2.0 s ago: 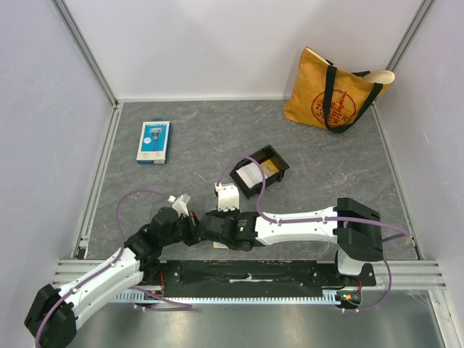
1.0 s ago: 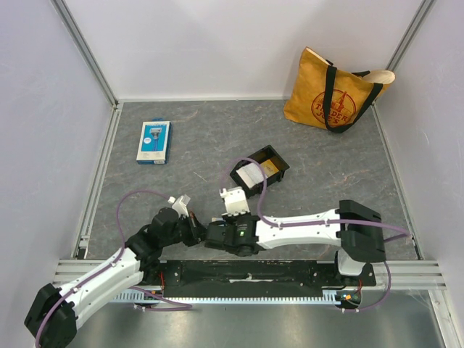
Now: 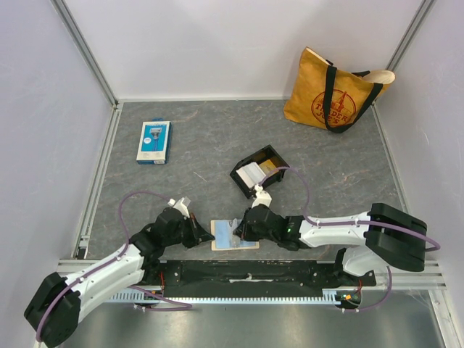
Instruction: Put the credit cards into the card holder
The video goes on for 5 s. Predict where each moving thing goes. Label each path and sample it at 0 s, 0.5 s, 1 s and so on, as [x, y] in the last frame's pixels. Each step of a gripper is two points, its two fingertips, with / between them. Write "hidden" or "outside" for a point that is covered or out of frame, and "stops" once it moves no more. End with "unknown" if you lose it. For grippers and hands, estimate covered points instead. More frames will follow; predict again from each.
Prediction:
silver credit card: [235, 232] [239, 232] [237, 232] [236, 232] [232, 232] [229, 233] [229, 233] [225, 233] stops
robot's right gripper: [235, 232]/[235, 232] [239, 231]/[239, 231] [238, 230]/[238, 230] [239, 232]/[239, 232] [234, 232]/[234, 232] [229, 232]/[234, 233] [230, 228]/[242, 228] [226, 233]/[229, 232] [230, 210]/[243, 208] [251, 158]/[270, 157] [248, 166]/[266, 164]

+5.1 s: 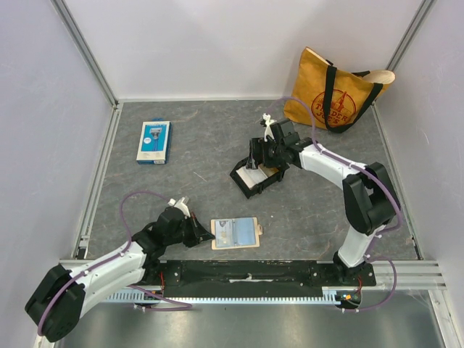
gold credit card: [268, 169] [268, 169] [268, 169] [268, 169] [267, 169] [266, 168] [265, 167] [265, 164] [263, 178] [257, 209] [253, 223]
robot's right gripper: [248, 167]/[266, 165] [248, 169]/[264, 168] [247, 169]/[261, 169] [250, 169]/[260, 168] [256, 167]/[259, 167] [262, 164]/[262, 164] [263, 167]/[264, 167] [264, 166]/[264, 166] [268, 149]/[268, 149] [259, 204]/[259, 204] [253, 221]/[253, 221]

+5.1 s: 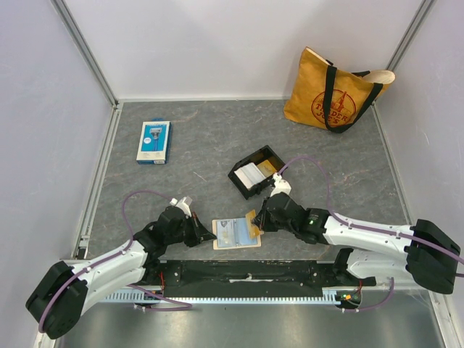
gold credit card: [252, 224] [256, 225] [256, 228] [247, 230] [246, 225] [255, 227] [250, 229] [239, 229] [223, 229] [235, 221] [241, 229]
robot's right gripper: [253, 221]/[253, 221] [257, 222]/[257, 222] [257, 227]/[257, 227] [245, 228]/[245, 228] [240, 220]/[240, 220] [259, 227]/[259, 227] [251, 227]/[251, 227] [240, 226]/[240, 226] [219, 227]/[219, 227] [240, 221]/[240, 221] [241, 225]/[241, 225]

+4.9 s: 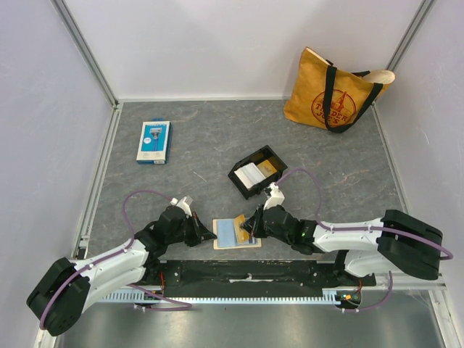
gold credit card: [241, 228] [241, 230] [239, 231] [236, 231] [234, 232] [232, 232] [229, 232] stops
robot's right gripper: [242, 225]/[242, 225] [242, 227]/[242, 227] [241, 228]/[241, 228] [238, 228]/[238, 228] [234, 228]/[236, 229] [230, 227]/[241, 228] [226, 230]/[235, 229] [225, 231]/[231, 230] [224, 214]/[241, 210] [246, 161]/[266, 158] [249, 164]/[266, 162]

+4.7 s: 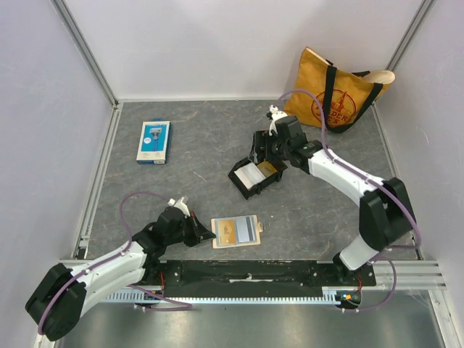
robot's right gripper: [250, 157]/[268, 155] [246, 168]/[263, 166] [244, 173]/[259, 171] [245, 172]/[259, 170] [248, 171]/[259, 169] [250, 170]/[258, 169] [254, 168]/[258, 168] [257, 167]/[258, 167] [255, 167]/[261, 167] [252, 168]/[264, 167] [252, 170]/[260, 170]

